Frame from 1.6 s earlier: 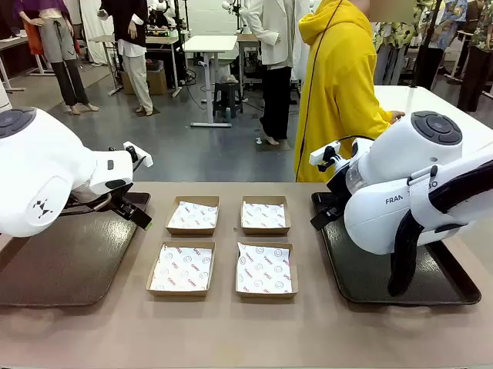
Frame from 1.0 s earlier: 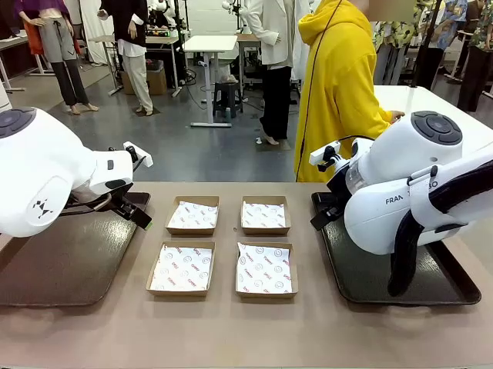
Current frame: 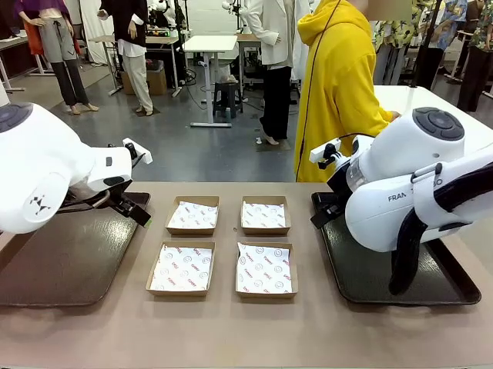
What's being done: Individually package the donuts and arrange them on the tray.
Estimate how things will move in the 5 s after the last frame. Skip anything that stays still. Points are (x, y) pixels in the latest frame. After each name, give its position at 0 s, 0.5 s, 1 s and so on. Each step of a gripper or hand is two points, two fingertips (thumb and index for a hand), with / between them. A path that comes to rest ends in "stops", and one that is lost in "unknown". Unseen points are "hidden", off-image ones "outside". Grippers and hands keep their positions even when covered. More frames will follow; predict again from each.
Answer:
chocolate donut with colorful drizzle: hidden hidden hidden hidden (345, 125) (283, 124) (243, 122) (217, 125) (211, 133) (205, 141) (202, 145)
chocolate donut with sprinkles: hidden hidden hidden hidden (369, 122) (313, 125) (273, 126) (249, 129) (247, 136) (246, 143) (244, 147)
yellow frosted donut: hidden hidden (373, 119) (359, 120) (326, 118) (276, 116) (246, 115) (225, 117) (216, 123) (208, 128) (204, 132)
red frosted donut: hidden hidden (378, 111) (373, 113) (348, 115) (302, 116) (274, 117) (255, 120) (250, 125) (245, 130) (242, 132)
small black serving tray: hidden hidden hidden (378, 124) (352, 127) (296, 126) (258, 127) (233, 130) (228, 137) (224, 144) (221, 147)
hand on the left: (401, 115)/(402, 120) outside outside outside (317, 128)/(310, 133) (254, 122)/(248, 125) (220, 120)/(212, 121) (195, 121)/(186, 122) (183, 129)/(174, 131) (170, 137)/(163, 141) (165, 141)/(158, 146)
hand on the right: outside outside outside outside (379, 120)/(386, 122) (331, 125)/(342, 129) (298, 130)/(308, 134) (279, 134)/(288, 139) (279, 138)/(288, 143) (280, 142)/(288, 148) (278, 144)/(287, 151)
robot's left gripper: (147, 223)/(122, 206) (111, 226)/(90, 206) (81, 225)/(60, 204) (91, 223)/(71, 209) (62, 175)/(66, 201) (11, 144)/(32, 192) (15, 170)/(25, 216) stops
robot's right gripper: (341, 206)/(315, 223) (359, 202)/(331, 223) (391, 209)/(358, 233) (382, 207)/(349, 222) (411, 178)/(400, 153) (461, 187)/(490, 141) (448, 234)/(467, 192) (446, 235)/(463, 193) stops

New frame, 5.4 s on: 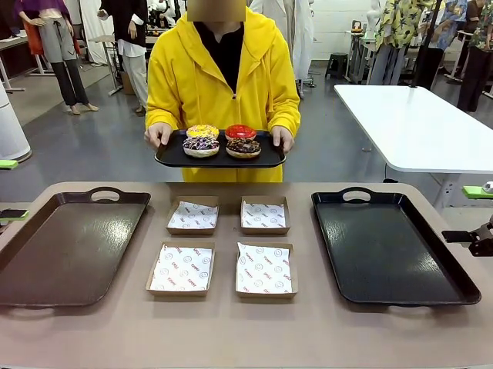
chocolate donut with colorful drizzle: (201, 147) (212, 142) (222, 138) (228, 135) (229, 133) (229, 132) (228, 133) stops
chocolate donut with sprinkles: (243, 148) (252, 144) (261, 140) (266, 137) (267, 135) (267, 135) (266, 135) stops
yellow frosted donut: (203, 133) (213, 129) (223, 125) (228, 123) stops
red frosted donut: (240, 133) (249, 129) (258, 126) (262, 124) stops
small black serving tray: (220, 148) (231, 144) (241, 140) (246, 137) stops
hand on the left: (164, 143)/(157, 147) (176, 138)/(169, 143) (187, 134)/(182, 139) (193, 131)/(188, 137) stops
hand on the right: (277, 145)/(286, 151) (284, 142)/(293, 147) (291, 138)/(299, 143) (294, 137)/(303, 141) stops
robot's left gripper: (15, 169)/(26, 215) (37, 167)/(36, 211) (119, 166)/(88, 196) (156, 227)/(116, 234) (172, 251)/(133, 250) (173, 253)/(134, 252) (174, 253)/(134, 251) (173, 265)/(133, 260) (174, 263)/(134, 263) (168, 269)/(140, 269) (162, 269)/(152, 269)

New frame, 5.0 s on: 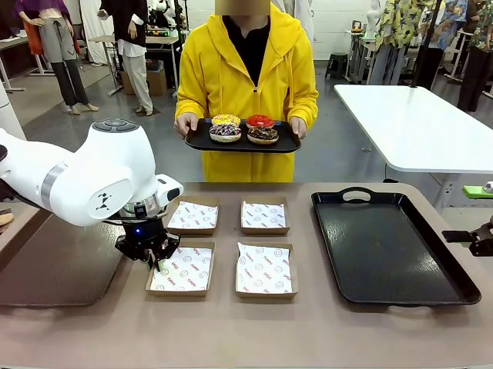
paper-lined cardboard box: (181, 269) (182, 267) (169, 228) (168, 183) (170, 169) (172, 168) (172, 169) (172, 170) (173, 171) (167, 169) (130, 164)
chocolate donut with colorful drizzle: (225, 134) (225, 134) (226, 135) (227, 133) (227, 133) (207, 132) (185, 152) (177, 167) (179, 169) (173, 168) (139, 163)
chocolate donut with sprinkles: (263, 136) (263, 136) (263, 137) (264, 135) (264, 135) (264, 135) (266, 135) (264, 136) (259, 137) (248, 139) (249, 139)
yellow frosted donut: (226, 121) (226, 121) (226, 122) (228, 122) (227, 122) (228, 122) (228, 124) (226, 125) (220, 126) (212, 128) (213, 128)
red frosted donut: (260, 122) (260, 122) (260, 123) (261, 122) (261, 122) (261, 122) (261, 123) (259, 124) (254, 125) (246, 128) (247, 127)
small black serving tray: (243, 136) (243, 136) (243, 136) (245, 135) (244, 136) (245, 136) (246, 136) (245, 137) (239, 138) (229, 139) (230, 140)
hand on the left: (193, 129)/(186, 136) (193, 128)/(186, 136) (188, 126)/(178, 135) (231, 125)/(225, 133) (240, 126)/(236, 134) (222, 125)/(213, 130) (204, 150)/(193, 153) (192, 149)/(181, 153) (181, 127)/(172, 133) (176, 136)/(170, 142) (176, 137)/(171, 143)
hand on the right: (295, 134)/(300, 138) (295, 135)/(300, 139) (295, 135)/(300, 140) (296, 134)/(301, 139) (295, 134)/(301, 139) (296, 134)/(301, 138) (296, 132)/(302, 137) (295, 133)/(300, 138) (290, 135)/(296, 141) (280, 138)/(287, 143) (282, 138)/(288, 143)
robot's left gripper: (162, 269)/(152, 269) (158, 265)/(158, 265) (142, 216)/(141, 216) (143, 171)/(142, 171) (148, 162)/(147, 162) (150, 161)/(149, 161) (149, 161)/(149, 161) (149, 161)/(149, 161) (149, 162)/(149, 162) (149, 162)/(148, 162) (101, 154)/(100, 154)
robot's right gripper: (447, 236)/(464, 194) (447, 236)/(464, 194) (447, 236)/(464, 194) (447, 236)/(464, 194) (447, 236)/(464, 194) (447, 236)/(464, 194) (447, 236)/(464, 194) (447, 236)/(464, 194) (447, 236)/(464, 194) (442, 232)/(456, 191) (382, 184)/(371, 145)

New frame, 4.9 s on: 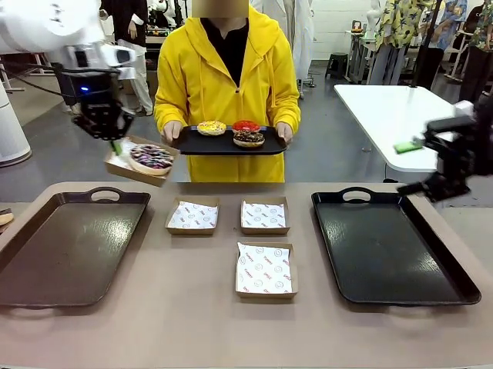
paper-lined cardboard box: (143, 161) (79, 178) (74, 188) (72, 191) (67, 198) (67, 223) (70, 243) (72, 244) (72, 245) (75, 248) (79, 255)
chocolate donut with colorful drizzle: (151, 160) (91, 178) (84, 186) (82, 190) (78, 197) (79, 221) (82, 241) (83, 242) (83, 242) (86, 244) (91, 253)
chocolate donut with sprinkles: (248, 139) (255, 137) (260, 138) (263, 138) stops
yellow frosted donut: (212, 128) (217, 127) (223, 126) (226, 127) stops
red frosted donut: (246, 128) (251, 127) (257, 127) (260, 127) stops
small black serving tray: (229, 140) (234, 139) (240, 139) (243, 139) stops
hand on the left: (175, 138)/(169, 143) (181, 136)/(176, 143) (187, 135)/(181, 141) (190, 135)/(185, 141) stops
hand on the right: (280, 138)/(287, 143) (287, 136)/(293, 141) (293, 137)/(298, 143) (296, 137)/(302, 143) stops
robot's left gripper: (116, 153)/(116, 153) (56, 171)/(55, 171) (44, 187)/(44, 187) (46, 185)/(45, 185) (45, 188)/(44, 188) (39, 218)/(39, 218) (45, 239)/(44, 239) (45, 240)/(45, 240) (45, 240)/(44, 240) (49, 243)/(48, 243) (55, 250)/(54, 250)
robot's right gripper: (397, 191)/(392, 151) (338, 195)/(312, 171) (327, 214)/(296, 197) (328, 211)/(298, 193) (325, 214)/(293, 200) (313, 247)/(276, 242) (313, 261)/(276, 256) (312, 262)/(276, 256) (316, 263)/(279, 257) (319, 270)/(280, 265) (318, 272)/(279, 267)

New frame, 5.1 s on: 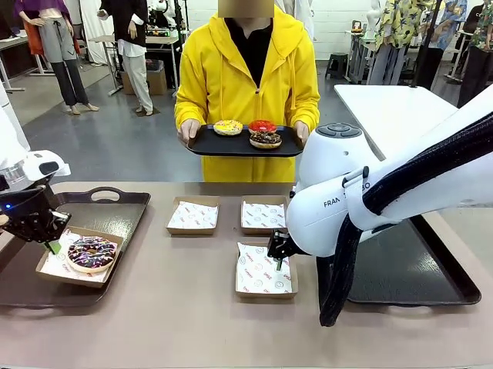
paper-lined cardboard box: (266, 270) (266, 270) (266, 270) (266, 270) (268, 258) (269, 247) (271, 235) (266, 198) (263, 170) stops
chocolate donut with colorful drizzle: (92, 254) (91, 258) (86, 258) stops
chocolate donut with sprinkles: (265, 140) (264, 140) (263, 140) (263, 140) (262, 139) (262, 138) (261, 137) (261, 137) (259, 139) (254, 129) (248, 116)
hand on the left: (192, 137)/(187, 143) (191, 137)/(186, 143) (190, 137)/(185, 142) (190, 138)/(185, 143) (187, 135)/(183, 143) (185, 133)/(181, 143) (182, 131)/(180, 143) (243, 130)/(240, 140) (276, 132)/(273, 142) (271, 124)/(268, 133) (269, 112)/(263, 120)
robot's left gripper: (56, 252)/(55, 252) (57, 254)/(56, 254) (64, 251)/(39, 249) (66, 248)/(31, 246) (68, 247)/(30, 245) (69, 244)/(30, 243) (54, 205)/(22, 227) (1, 159)/outside outside outside outside
robot's right gripper: (318, 273)/(280, 268) (319, 274)/(280, 269) (307, 276)/(291, 274) (305, 278)/(291, 277) (298, 277)/(298, 277) (297, 275)/(297, 275) (301, 238)/(301, 237) (305, 192)/(304, 192) (291, 174)/(290, 174) stops

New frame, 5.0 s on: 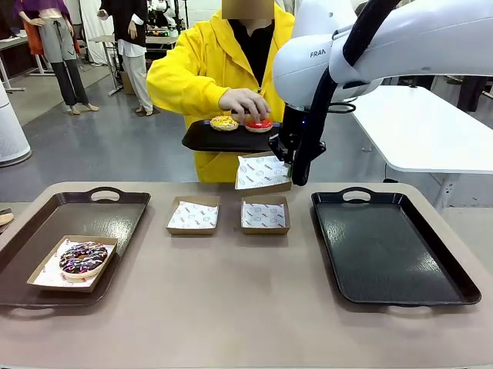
paper-lined cardboard box: (264, 174) (264, 174) (264, 174) (263, 175) (263, 175) (295, 185) (347, 201) (354, 224) (354, 233) stops
chocolate donut with sprinkles: (248, 116) (260, 161) (263, 170) (263, 171) (263, 171) (293, 182) (341, 200) (348, 224) (347, 232) stops
yellow frosted donut: (224, 123) hidden (236, 125) (232, 128) (218, 132) (213, 132) (213, 131) (225, 128) (230, 126) stops
red frosted donut: (258, 125) (263, 125) (268, 125) (266, 128) (252, 132) (247, 132) (248, 131) (259, 128) (263, 127) stops
small black serving tray: (240, 137) (246, 137) (251, 138) (249, 141) (235, 145) (229, 145) (230, 145) (243, 140) (247, 139) stops
hand on the left: (269, 112)/(263, 120) (273, 148)/(272, 168) (263, 138)/(258, 151) (189, 130)/(183, 150) (182, 137)/(175, 148) (181, 140)/(172, 146) (183, 139)/(173, 145) (195, 135)/(186, 140) (201, 133)/(192, 138) stops
hand on the right: outside outside outside outside outside outside (284, 141)/(290, 146) (297, 138)/(301, 142) (300, 137)/(305, 142) stops
robot's left gripper: outside outside outside outside outside outside (66, 142)/(42, 172) (124, 178)/(92, 195) (152, 189)/(119, 198) stops
robot's right gripper: (291, 175)/(290, 175) (291, 174)/(290, 174) (291, 174)/(290, 174) (291, 174)/(290, 174) (291, 174)/(290, 174) (311, 169)/(311, 169) (378, 199)/(378, 199) (384, 225)/(383, 225) (382, 233)/(382, 233) stops

